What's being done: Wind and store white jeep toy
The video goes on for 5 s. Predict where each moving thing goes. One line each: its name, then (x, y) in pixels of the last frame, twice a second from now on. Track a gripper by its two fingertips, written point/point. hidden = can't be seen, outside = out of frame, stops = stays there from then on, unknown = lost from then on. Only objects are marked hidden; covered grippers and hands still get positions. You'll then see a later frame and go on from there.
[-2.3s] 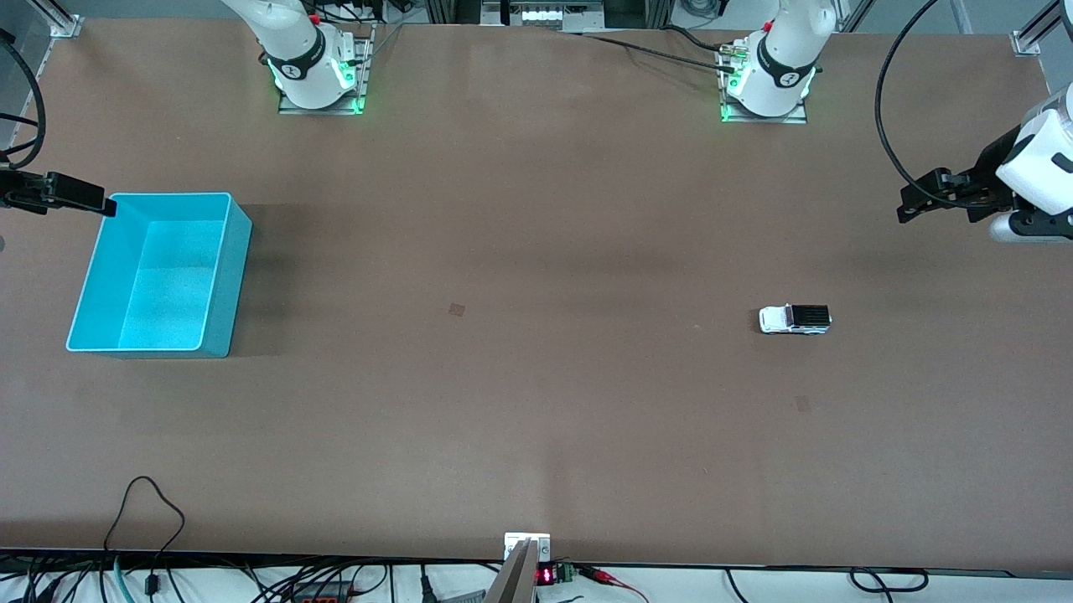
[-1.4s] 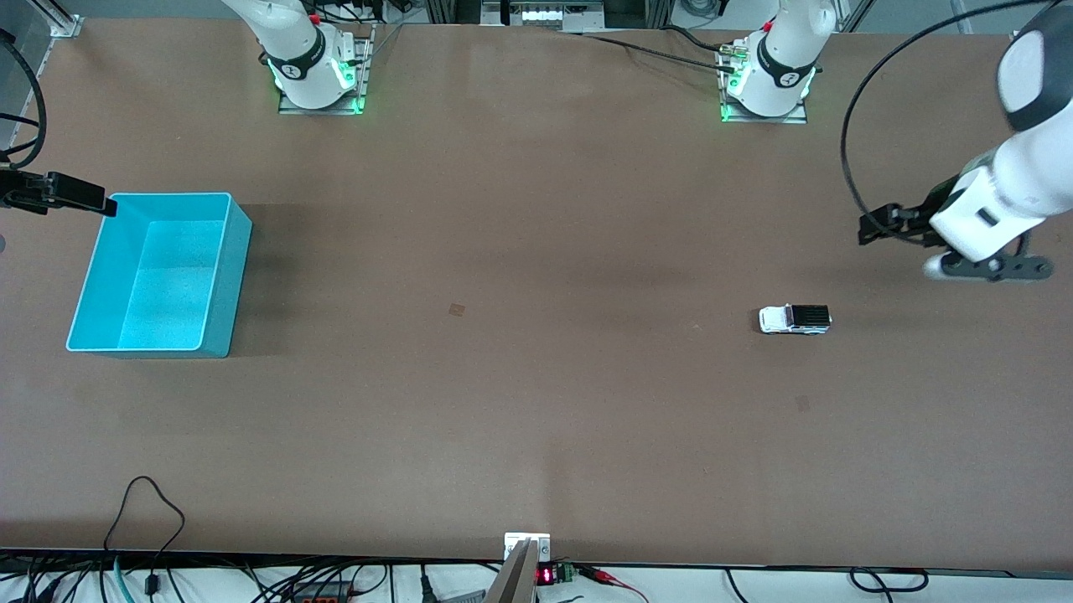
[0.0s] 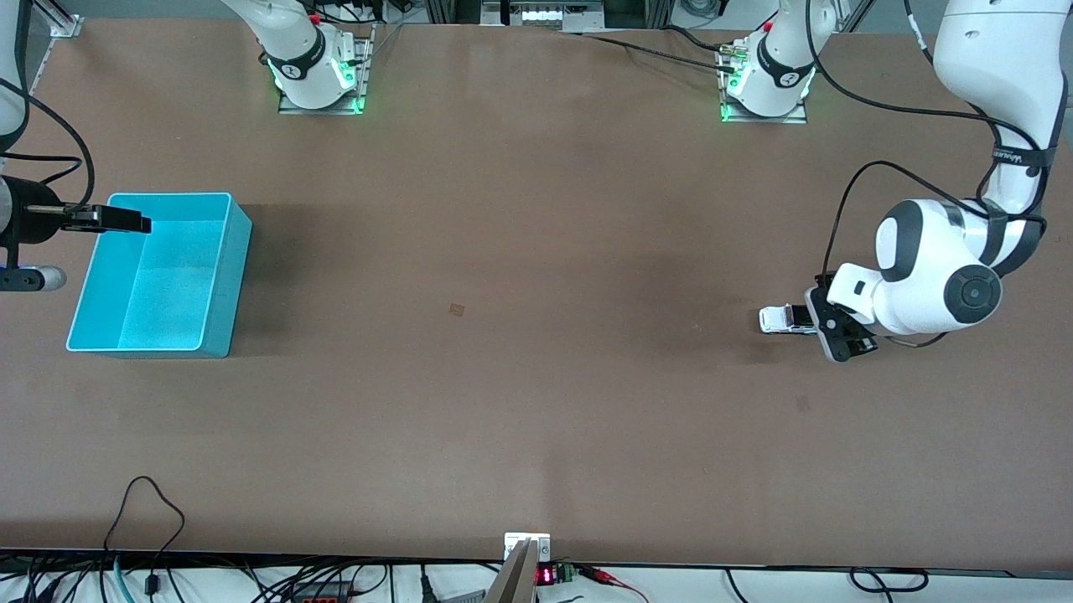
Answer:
white toy jeep with black roof: (795, 318) (795, 318) (795, 318) (795, 319) (795, 319) (794, 311) (793, 308) (798, 308) (810, 309) (822, 310) (837, 310)
robot's left gripper: (814, 294)/(832, 337) (804, 292)/(809, 335) (800, 290)/(803, 331) (800, 304)/(803, 333) (800, 308)/(803, 331) (800, 296)/(802, 319) (799, 297)/(801, 320) (799, 297)/(802, 320) (812, 297)/(815, 320) (826, 297)/(830, 320) (848, 297)/(851, 320)

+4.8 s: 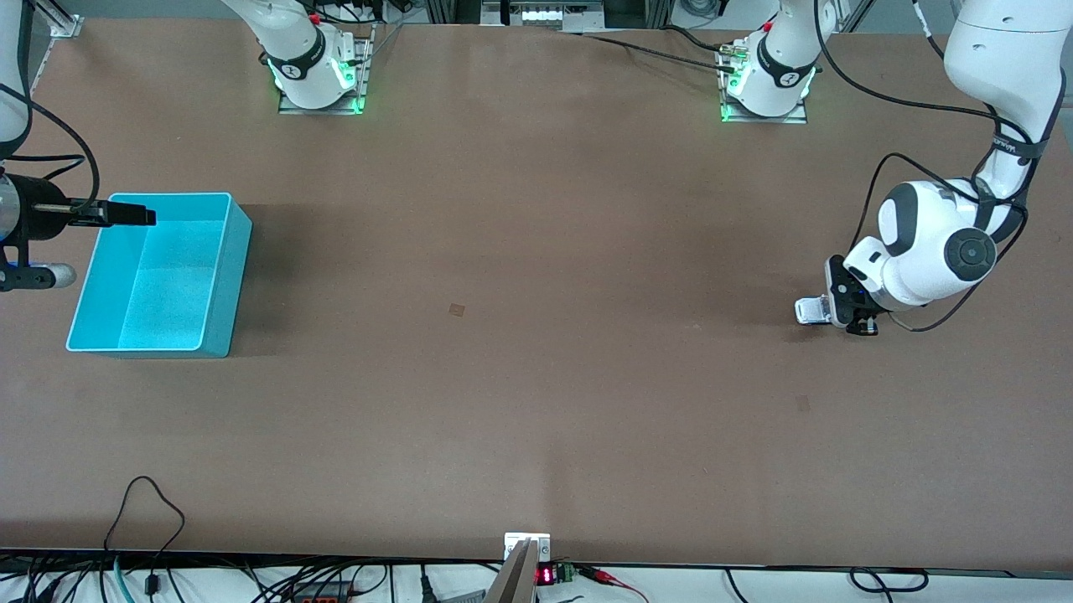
white toy jeep with black roof: (830, 310) (849, 310) (867, 310) (876, 310) (848, 310) (818, 310) (735, 310) (641, 310) (545, 310) (471, 309) (406, 309)
robot's left gripper: (837, 297)/(840, 320) (859, 298)/(862, 321) (880, 299)/(883, 321) (889, 299)/(892, 322) (884, 294)/(887, 334) (910, 278)/(910, 326) (881, 279)/(883, 329) (834, 281)/(852, 329) (824, 295)/(866, 330) (821, 305)/(874, 321) (861, 313)/(923, 323)

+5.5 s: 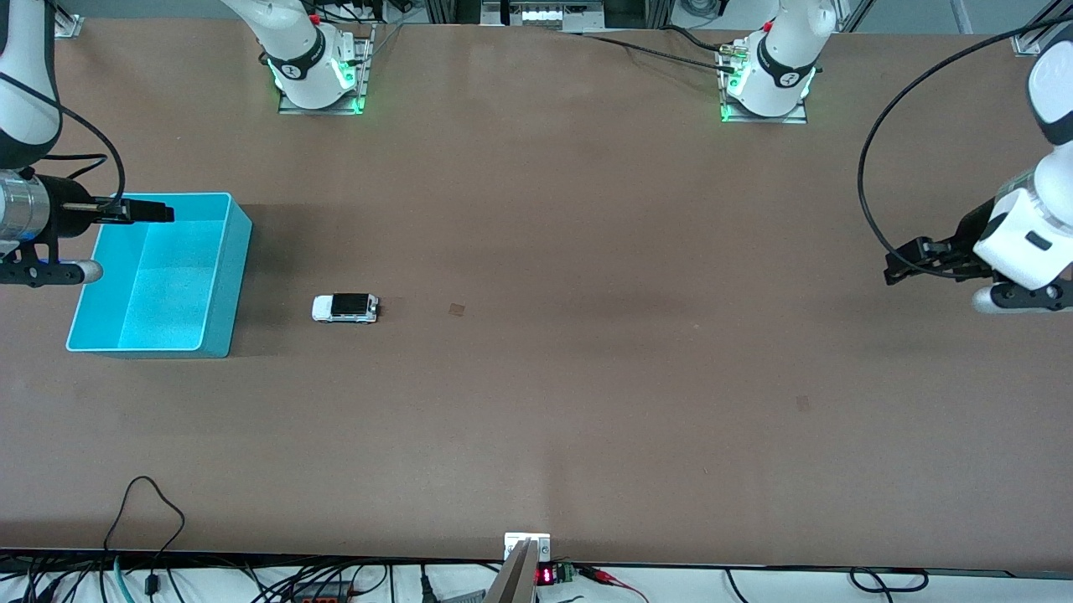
white toy jeep with black roof: (345, 308) (345, 308) (345, 308) (345, 308) (345, 308) (345, 308) (345, 308) (345, 308) (338, 306) (271, 287) (171, 250)
robot's left gripper: (889, 278)/(952, 276) (901, 262)/(965, 261) (900, 250)/(964, 248) stops
robot's right gripper: (118, 218)/(172, 218) (142, 208)/(192, 217) (208, 214)/(243, 248) (283, 257)/(294, 301) (326, 275)/(324, 320) (340, 279)/(339, 323) (350, 283)/(350, 325) (350, 289)/(354, 323) (347, 293)/(354, 315) (271, 276)/(287, 294) (162, 241)/(187, 249)

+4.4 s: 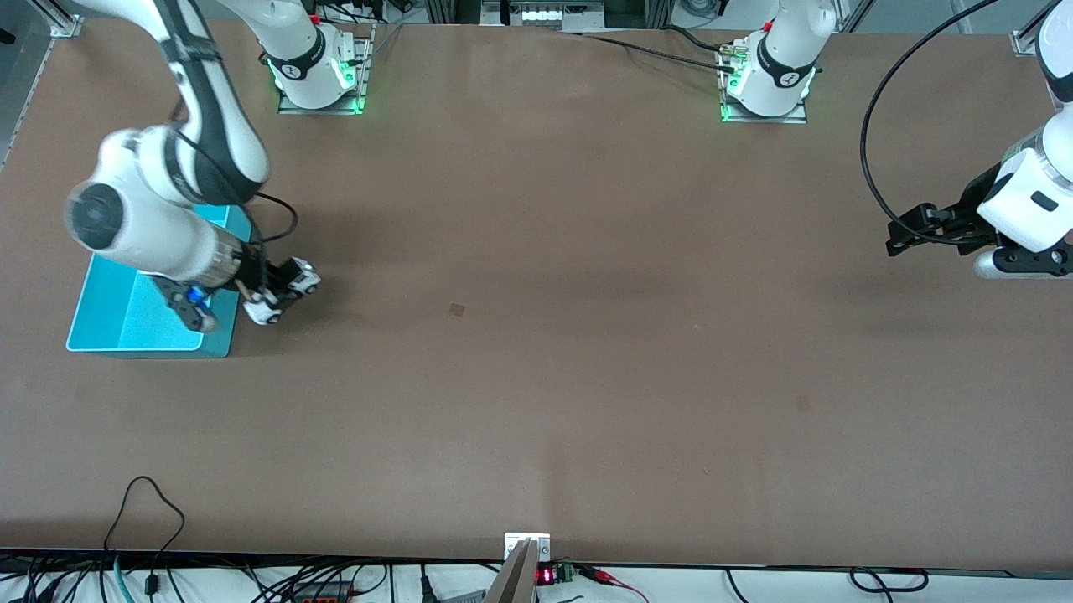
white toy jeep with black roof: (282, 291) (177, 252) (133, 237) (134, 250) (149, 263) (168, 270) (174, 271) (179, 273) stops
robot's right gripper: (282, 279)/(298, 298) (171, 244)/(195, 253) (123, 232)/(151, 233) (125, 250)/(153, 250) (143, 262)/(168, 260) (158, 268)/(182, 266) (164, 268)/(188, 265) (166, 268)/(191, 265) (157, 268)/(195, 265) (123, 267)/(171, 263) (69, 242)/(127, 240)

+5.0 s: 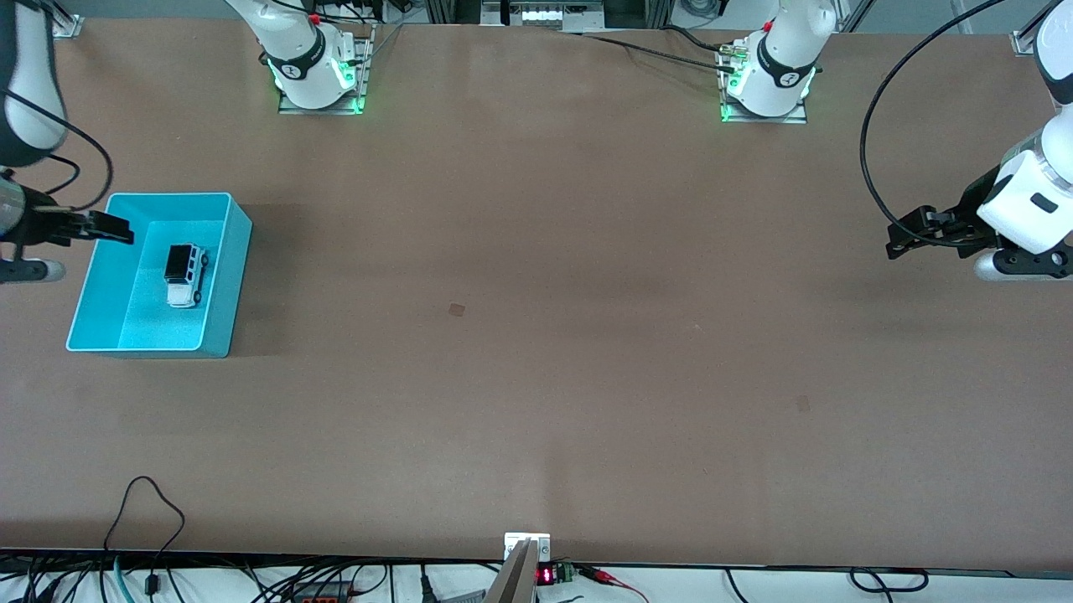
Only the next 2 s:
robot's right gripper: (74, 244)/(131, 242) (28, 221)/(94, 219) (24, 206)/(94, 203) (60, 215)/(129, 215) (87, 220)/(153, 217)

